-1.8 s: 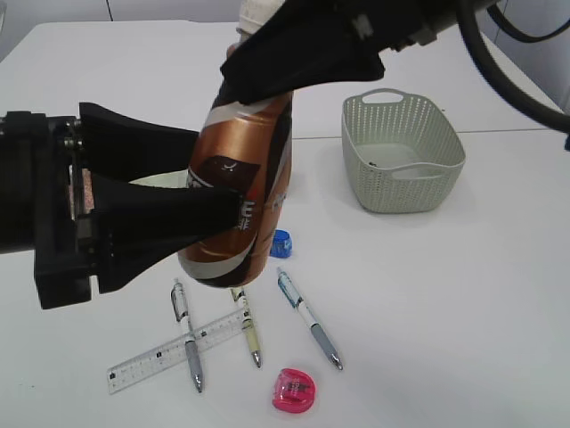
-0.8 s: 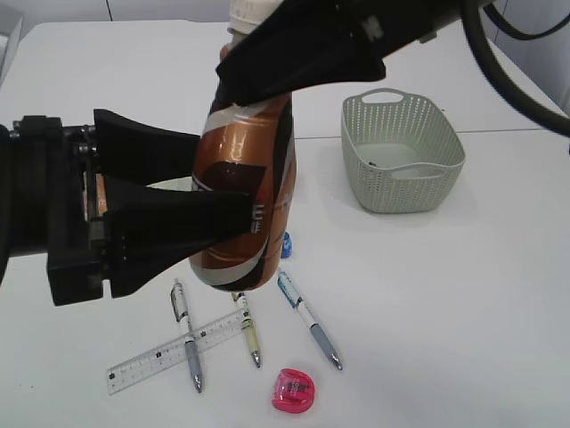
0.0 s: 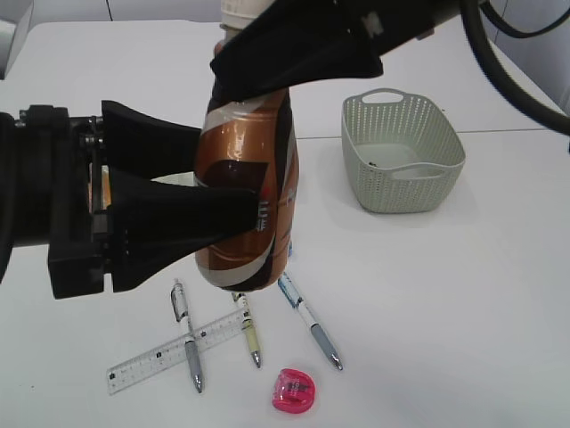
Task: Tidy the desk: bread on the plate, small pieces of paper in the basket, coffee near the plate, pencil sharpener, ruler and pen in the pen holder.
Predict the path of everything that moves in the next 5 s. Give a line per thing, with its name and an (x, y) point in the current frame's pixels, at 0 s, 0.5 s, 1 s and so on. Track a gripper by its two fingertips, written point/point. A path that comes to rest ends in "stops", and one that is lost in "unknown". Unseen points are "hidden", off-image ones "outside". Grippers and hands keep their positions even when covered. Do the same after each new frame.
brown Nescafe coffee bottle: (248, 144) (253, 148) (248, 157) (246, 146) (243, 148) (239, 145) (225, 131) (144, 94) (122, 80) (123, 92) (126, 110)
robot's left gripper: (214, 155)/(240, 206) (222, 164)/(249, 213) (246, 176)/(267, 219) (250, 166)/(268, 201) (244, 164)/(262, 200) (242, 163)/(260, 199) (230, 151)/(251, 180) (147, 108)/(171, 124) (119, 87)/(147, 98) (122, 105)/(151, 111) (120, 99)/(147, 101)
robot's right gripper: (222, 69)/(237, 50) (222, 72)/(237, 52) (220, 77)/(234, 57) (221, 74)/(236, 53) (230, 83)/(244, 60) (230, 87)/(245, 62) (276, 139)/(293, 92) (393, 162)/(425, 123) (452, 223)/(500, 190) (478, 273)/(524, 236) (487, 268)/(532, 229)

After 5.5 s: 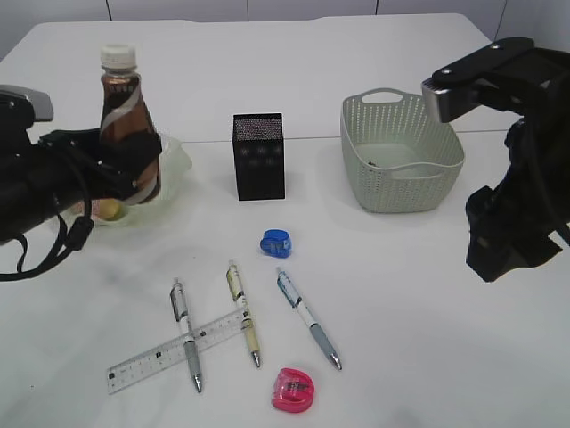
brown Nescafe coffee bottle: (129, 129) (147, 187) (155, 205) (156, 204) (151, 208) (145, 215) stops
robot's left gripper: (128, 135)/(156, 142) (148, 192)/(173, 200) (155, 212)/(179, 221) (154, 213)/(181, 222) (151, 209)/(180, 219) (144, 193)/(178, 207) (121, 139)/(159, 153) (40, 69)/(88, 77) outside/(7, 178) outside outside
robot's right gripper: (484, 270)/(529, 232) (484, 270)/(529, 232) (484, 270)/(529, 232) (488, 268)/(533, 229) (488, 268)/(533, 229) (491, 266)/(535, 226) (491, 266)/(535, 226) (490, 266)/(534, 227) (489, 266)/(534, 227) (451, 284)/(500, 252) (353, 345)/(406, 312)

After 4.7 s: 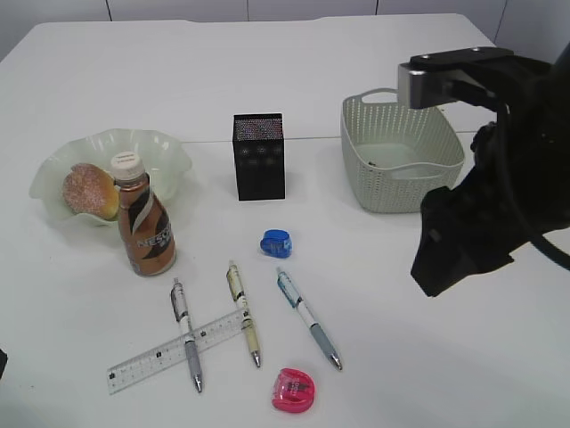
pink pencil sharpener: (294, 391) (294, 391) (294, 391) (294, 391) (294, 391) (294, 391) (294, 391) (297, 392) (302, 395) (289, 388) (259, 352)
robot's right gripper: (428, 285)/(477, 257) (321, 389)/(375, 354) (249, 338)/(310, 344) (262, 372)/(317, 388) (273, 363)/(323, 378) (276, 373)/(325, 388) (276, 383)/(325, 396) (276, 396)/(326, 404) (283, 399)/(320, 403) (267, 409)/(303, 407) (234, 362)/(270, 358)

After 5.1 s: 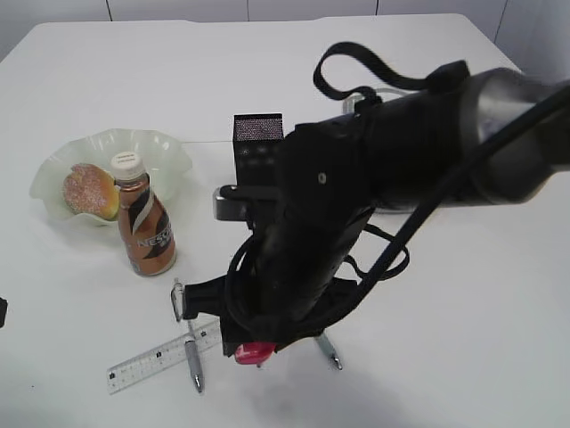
pink pencil sharpener: (255, 346) (278, 233) (258, 136) (251, 88) (258, 101) (259, 105) hidden hidden hidden hidden hidden
robot's right gripper: (231, 349)/(267, 346) (258, 228)/(288, 236) (242, 98)/(264, 114) (238, 73)/(258, 86) (250, 93)/(269, 104) (247, 93)/(273, 108) (253, 90)/(284, 102) (291, 162)/(324, 156) (280, 180)/(294, 158) (273, 214)/(282, 190) (271, 232)/(279, 209)

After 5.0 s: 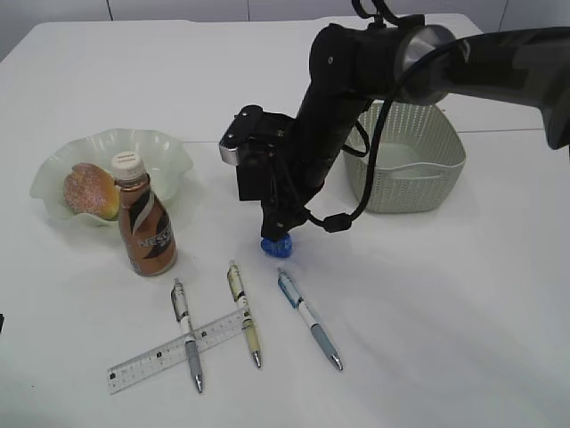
blue pencil sharpener: (276, 243) (276, 243) (276, 243) (276, 243) (276, 243) (269, 225) (257, 194) (246, 160) (253, 104) (251, 111) hidden
robot's right gripper: (271, 232)/(279, 209) (274, 247)/(282, 224) (274, 248)/(281, 226) (275, 245)/(280, 228) (274, 246)/(280, 228) (275, 250)/(280, 233) (270, 236)/(273, 226) (249, 161)/(254, 152) (253, 84)/(261, 77) (250, 120)/(260, 112) (245, 128)/(266, 116)

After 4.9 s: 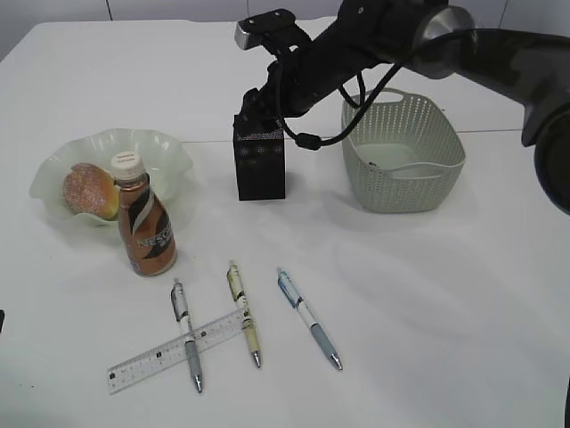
robot's right gripper: (243, 127)/(265, 115) (256, 138)/(276, 118) (233, 165)/(254, 140) (247, 291)/(254, 252) (225, 315)/(221, 276) (216, 332)/(210, 294) (211, 345)/(205, 307) (209, 347)/(203, 309) (211, 354)/(205, 317) (214, 358)/(208, 322) (217, 354)/(213, 332)

